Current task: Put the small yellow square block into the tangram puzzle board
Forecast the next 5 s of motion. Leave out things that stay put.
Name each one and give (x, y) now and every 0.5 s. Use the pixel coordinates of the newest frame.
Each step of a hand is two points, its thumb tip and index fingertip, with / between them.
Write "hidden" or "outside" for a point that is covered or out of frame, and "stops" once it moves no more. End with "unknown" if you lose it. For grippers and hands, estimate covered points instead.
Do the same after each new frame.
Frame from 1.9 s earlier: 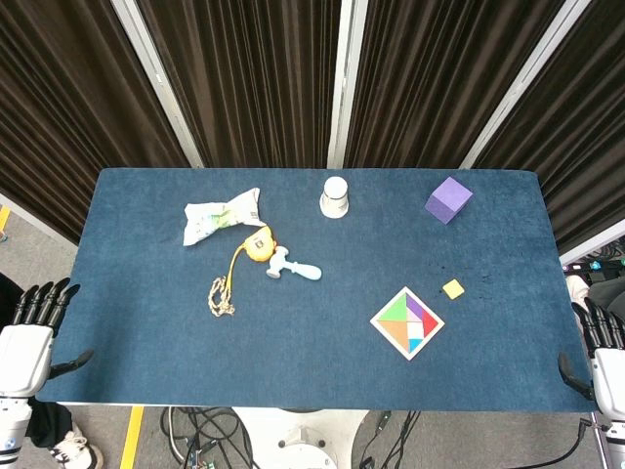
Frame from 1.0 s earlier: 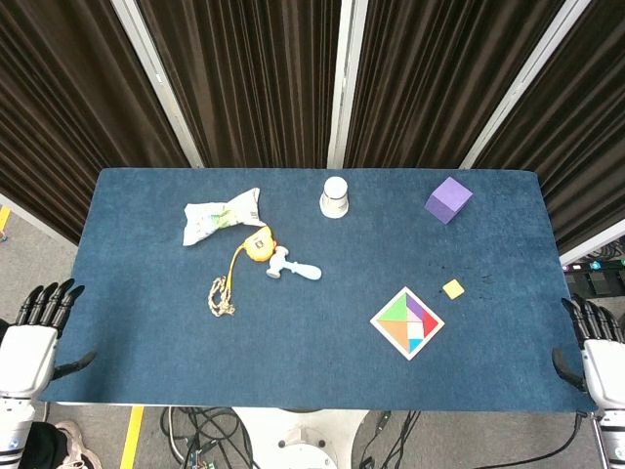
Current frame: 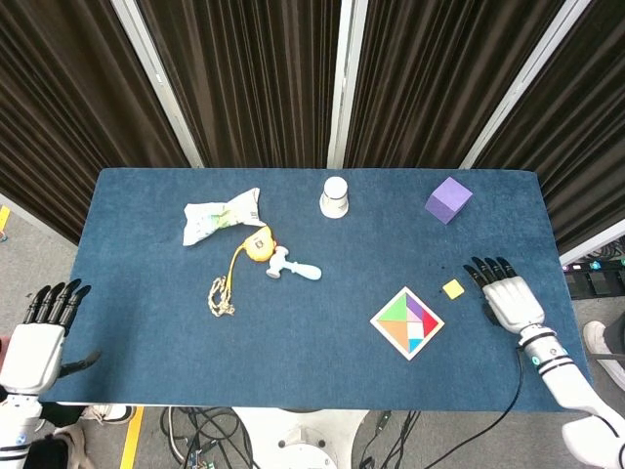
small yellow square block: (453, 289) (453, 289) (453, 289) (455, 293) (454, 295) (442, 308) (421, 328) (418, 333) (414, 330) stops
right robot hand: (485, 304)/(464, 266) (466, 302)/(443, 265) (466, 302)/(450, 275) (464, 301)/(452, 278) (462, 301)/(451, 279) (451, 311)/(436, 291) (430, 330)/(409, 314) (427, 333)/(404, 320) (426, 329)/(387, 307) (440, 328)/(405, 292) (453, 335)/(432, 317)

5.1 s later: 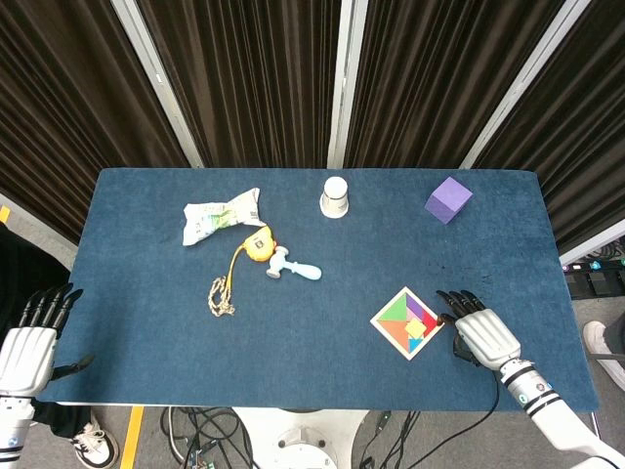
right robot hand: (456, 337)/(437, 323) (450, 333)/(435, 322) (443, 330)/(427, 318) (436, 330)/(421, 318) (430, 331)/(414, 318) (424, 333)/(408, 320) (422, 347)/(404, 334) (424, 351)/(409, 341) (428, 347)/(412, 337) (429, 343)/(413, 331) (421, 340)/(401, 324)

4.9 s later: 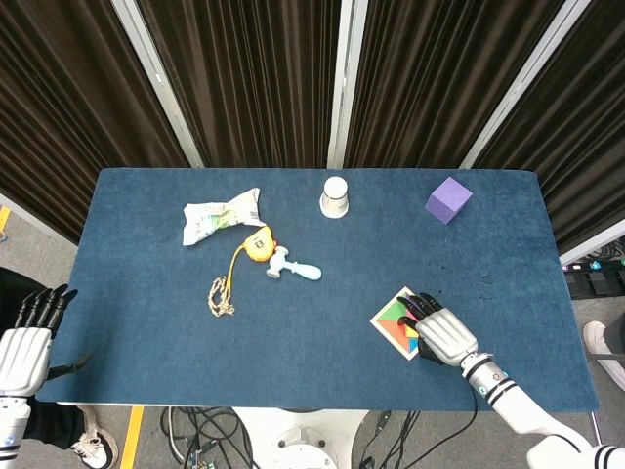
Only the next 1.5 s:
right robot hand: (420, 340)/(399, 323) (426, 342)/(408, 327) (430, 340)/(411, 324) (486, 341)/(486, 295)

